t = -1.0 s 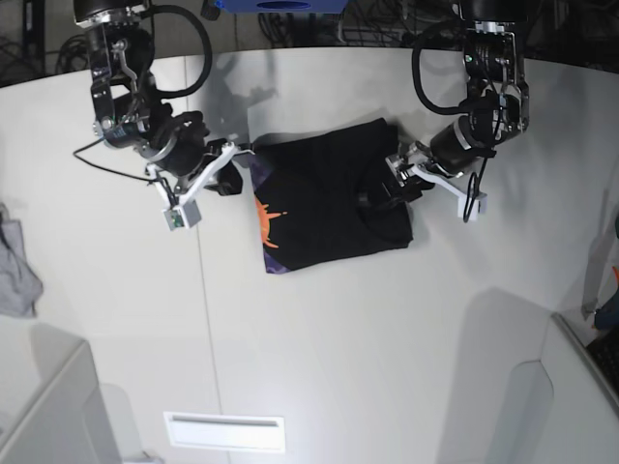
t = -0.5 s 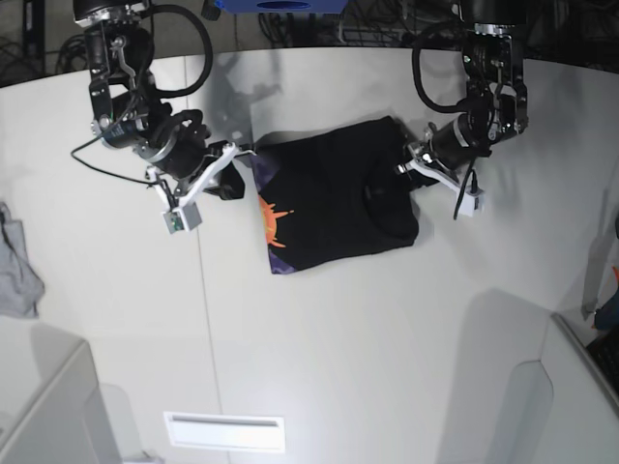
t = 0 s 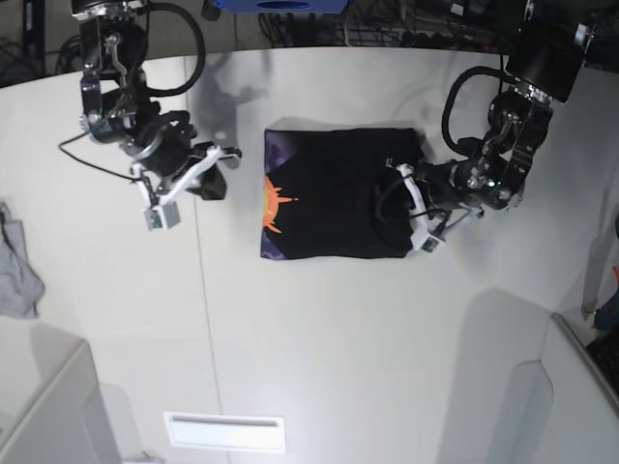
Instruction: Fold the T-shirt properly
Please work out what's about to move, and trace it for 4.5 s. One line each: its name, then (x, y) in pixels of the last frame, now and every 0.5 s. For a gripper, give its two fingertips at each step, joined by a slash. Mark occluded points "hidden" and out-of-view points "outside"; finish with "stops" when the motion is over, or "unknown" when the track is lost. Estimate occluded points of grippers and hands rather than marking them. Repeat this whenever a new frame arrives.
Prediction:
black T-shirt with orange sun print: (340, 193) (327, 178) (313, 163) (314, 163) (317, 168) (316, 172) stops
robot's left gripper: (403, 196)/(400, 194) (376, 218)/(375, 215) (316, 232)/(316, 229) (309, 229)/(309, 227) (326, 238)/(326, 236) (315, 238)/(315, 236) (313, 275)/(310, 235) (392, 313)/(391, 312) (482, 128)/(482, 128) outside
robot's right gripper: (213, 204)/(213, 204) (170, 200)/(170, 200) (157, 184)/(157, 184) (152, 185)/(151, 184) (154, 185)/(154, 185) (155, 178)/(155, 178) (155, 178)/(155, 178) (136, 180)/(136, 180) (118, 76)/(118, 76) outside

